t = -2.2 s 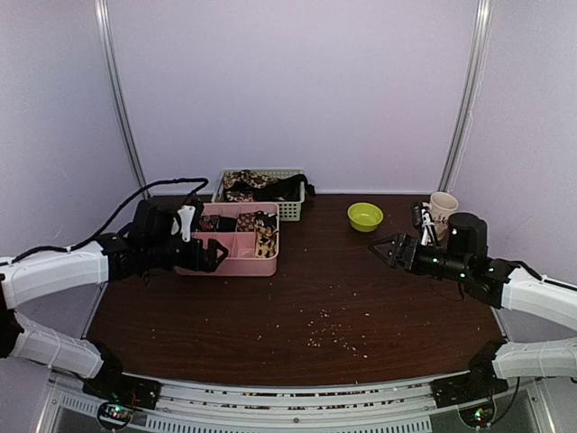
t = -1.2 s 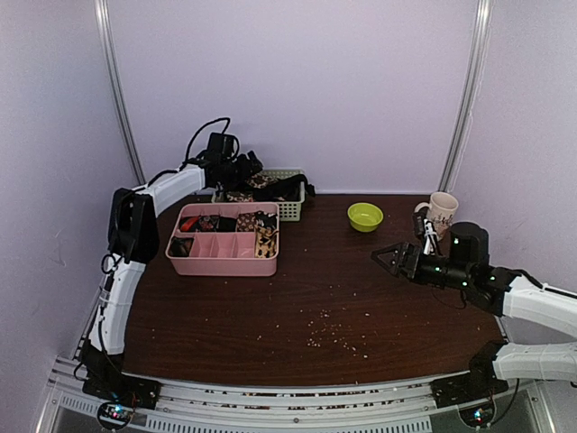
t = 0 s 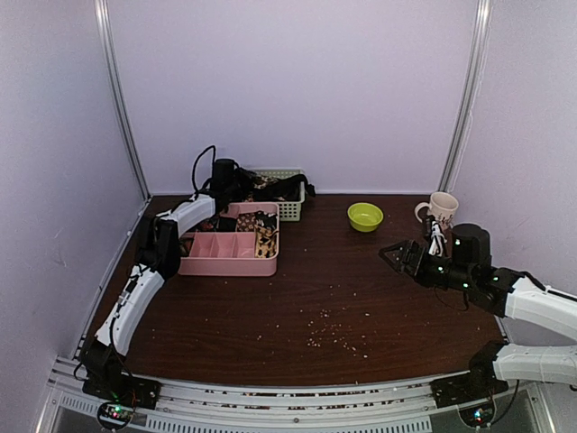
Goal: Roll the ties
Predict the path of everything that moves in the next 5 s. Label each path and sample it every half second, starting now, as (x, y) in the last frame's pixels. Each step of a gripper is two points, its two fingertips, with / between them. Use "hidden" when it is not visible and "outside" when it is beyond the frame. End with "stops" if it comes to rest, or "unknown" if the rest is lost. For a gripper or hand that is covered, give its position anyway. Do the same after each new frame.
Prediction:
floral patterned tie: (248, 187) (249, 186) (249, 159) (255, 125) (260, 145) (276, 202) (272, 221) (275, 185) (276, 169) (279, 168) (280, 161)
left gripper: (252, 182)/(244, 187) (252, 177)/(246, 180) (248, 107)/(245, 108) (250, 57)/(245, 53) (260, 37)/(253, 32) (285, 80)/(278, 76) (262, 72)/(255, 69) (261, 63)/(254, 60) (270, 60)/(263, 57) (275, 57)/(267, 54) (261, 54)/(254, 51)
right gripper: (379, 253)/(382, 249) (381, 252)/(385, 247) (382, 250)/(386, 245) (381, 250)/(384, 245) (377, 250)/(381, 246) (373, 253)/(377, 248) (365, 255)/(369, 251) (326, 262)/(330, 257) (299, 267)/(303, 261) (286, 268)/(291, 261) (291, 269)/(296, 264)

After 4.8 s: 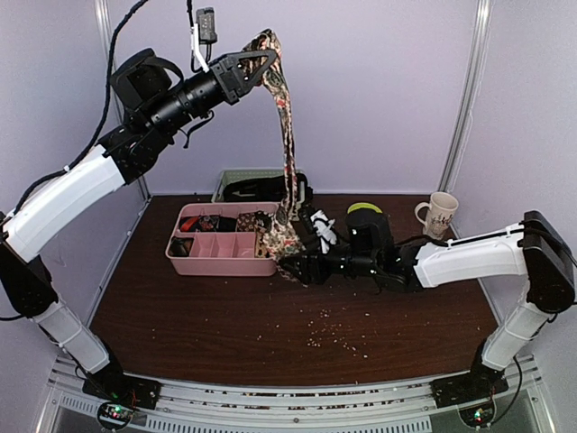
floral patterned tie: (288, 162) (264, 158) (259, 185) (275, 238) (292, 281) (298, 294) (334, 298) (362, 302) (373, 302) (376, 302) (364, 305)
left gripper: (276, 54)/(269, 51) (229, 55)/(222, 51) (180, 148)/(175, 143) (178, 216)/(173, 210) (189, 247)/(182, 236) (188, 247)/(181, 230) (188, 248)/(185, 222) (213, 262)/(214, 237) (256, 283)/(260, 270) (270, 301)/(275, 293) (247, 310)/(252, 303)
right gripper: (279, 264)/(284, 259) (318, 280)/(322, 273) (375, 250)/(378, 245) (393, 247)/(396, 242) (390, 267)/(395, 263) (393, 275)/(397, 271) (428, 250)/(432, 246) (436, 246)/(440, 240) (426, 248)/(429, 238) (405, 260)/(407, 246) (375, 279)/(374, 262)

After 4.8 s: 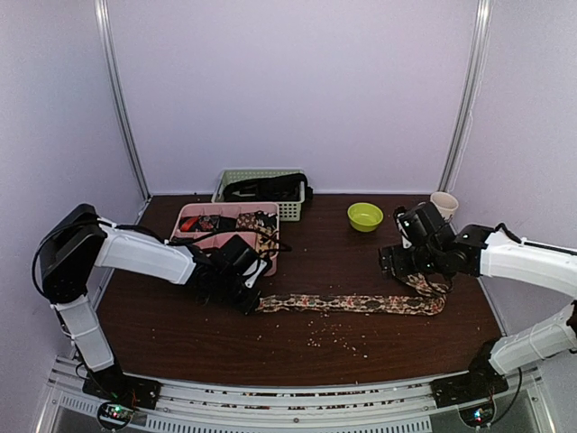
floral patterned tie: (371, 303) (350, 308) (350, 309) (350, 309) (348, 309) (345, 309) (341, 310) (336, 314) (325, 311) (326, 305) (332, 304)
left gripper: (255, 309)/(260, 301) (231, 313)/(235, 306) (247, 310)/(258, 297) (250, 315)/(258, 306) (236, 313)/(241, 305) (229, 314)/(234, 307) (225, 317)/(229, 310) (215, 322)/(220, 315) (219, 320)/(223, 311) (218, 319)/(223, 311) (213, 321)/(220, 309)
right gripper: (383, 273)/(383, 257) (359, 292)/(356, 273) (356, 288)/(354, 269) (367, 279)/(365, 262) (364, 271)/(364, 258) (360, 269)/(361, 256) (361, 268)/(362, 257) (361, 272)/(364, 262) (411, 252)/(415, 249) (419, 237)/(423, 233) (392, 241)/(399, 234)

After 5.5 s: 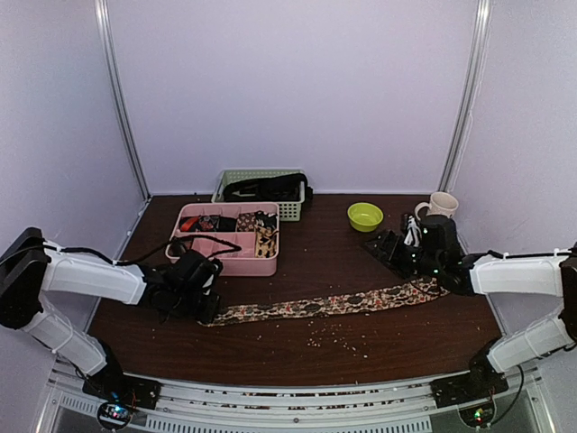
floral patterned tie: (338, 304) (338, 304) (342, 303) (343, 303) (344, 302) (344, 301) (345, 301) (346, 301) (347, 300) (350, 300) (354, 300)
left gripper: (207, 323)/(216, 308) (218, 315)/(230, 301) (238, 317)/(248, 309) (238, 317)/(248, 309) (233, 315)/(243, 307) (228, 313)/(239, 304) (234, 314)/(245, 307) (239, 312)/(249, 305) (244, 311)/(253, 304) (231, 308)/(236, 302) (214, 304)/(215, 299)
right gripper: (363, 246)/(375, 236) (345, 280)/(355, 272) (375, 275)/(385, 268) (370, 272)/(379, 266) (352, 272)/(359, 266) (334, 272)/(340, 267) (344, 269)/(350, 264) (360, 267)/(366, 262) (375, 264)/(383, 259) (338, 271)/(345, 267) (288, 281)/(294, 276)

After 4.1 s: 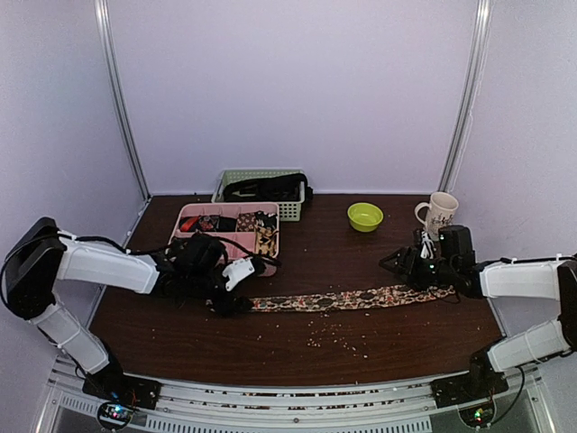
floral patterned tie: (347, 300) (351, 300) (354, 300) (355, 300) (355, 300) (355, 300) (356, 300) (361, 299) (365, 299) stops
left gripper: (245, 310)/(253, 304) (228, 307)/(232, 301) (210, 304)/(211, 298) (209, 301)/(209, 296) (212, 298)/(211, 293) (213, 286)/(210, 281) (216, 296)/(214, 290) (249, 290)/(247, 285) (273, 289)/(270, 285) (283, 294)/(281, 289) (288, 299)/(285, 294)
right gripper: (379, 263)/(386, 259) (328, 273)/(335, 269) (278, 283)/(283, 278) (266, 296)/(270, 292) (265, 308)/(269, 303) (264, 308)/(268, 303) (264, 308)/(268, 303) (263, 308)/(267, 303) (280, 292)/(284, 285) (284, 290)/(288, 283) (282, 293)/(286, 288)

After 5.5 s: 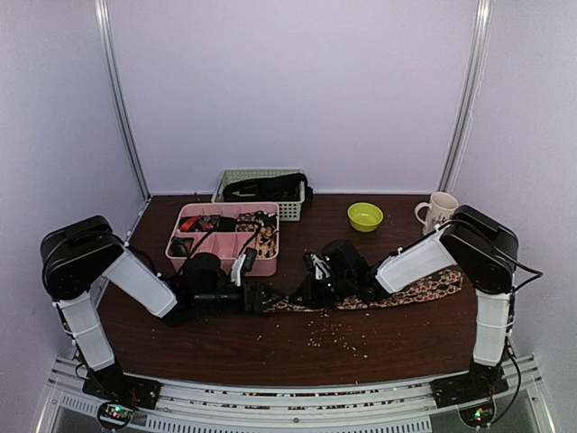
left gripper: (286, 298)/(283, 293) (266, 307)/(262, 300) (277, 313)/(270, 305) (279, 311)/(271, 304) (279, 311)/(271, 304) (262, 320)/(257, 306) (263, 314)/(258, 302) (282, 303)/(277, 294) (290, 306)/(284, 297) (294, 308)/(288, 299) (294, 308)/(288, 299)
right gripper: (288, 301)/(292, 297) (288, 301)/(292, 297) (289, 301)/(293, 297) (283, 292)/(288, 288) (285, 298)/(289, 294) (290, 303)/(294, 299) (290, 303)/(294, 299) (291, 302)/(294, 298) (293, 297)/(298, 292) (288, 292)/(293, 286) (280, 290)/(285, 283)

